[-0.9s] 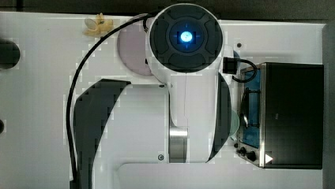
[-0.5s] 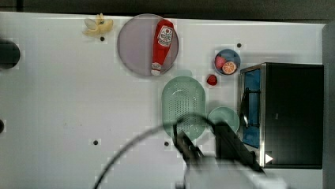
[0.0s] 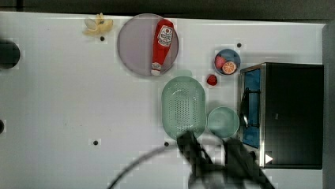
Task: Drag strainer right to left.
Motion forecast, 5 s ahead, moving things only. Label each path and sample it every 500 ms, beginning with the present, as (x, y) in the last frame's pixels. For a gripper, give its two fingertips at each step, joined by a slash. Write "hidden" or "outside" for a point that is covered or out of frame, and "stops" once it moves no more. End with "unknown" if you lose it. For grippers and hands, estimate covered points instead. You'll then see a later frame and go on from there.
green oval strainer: (184, 109) (184, 109) (184, 109) (184, 109) (182, 109) (175, 110) (159, 111) (141, 113) (125, 113) (109, 112) (93, 110)
gripper: (214, 174)/(190, 140) (189, 142)/(178, 118) (181, 128)/(176, 105) (177, 121)/(174, 99) (171, 126)/(168, 106) (162, 125)/(160, 104) (142, 123)/(142, 102) (123, 127)/(122, 106) (113, 128)/(112, 107) (96, 119)/(97, 98) (79, 122)/(81, 101)

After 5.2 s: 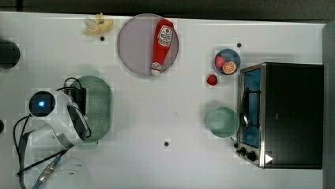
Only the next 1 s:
green oval strainer: (89, 109) (78, 109) (76, 113)
gripper: (74, 119)/(75, 98) (65, 123)/(67, 102) (74, 138)/(75, 116)

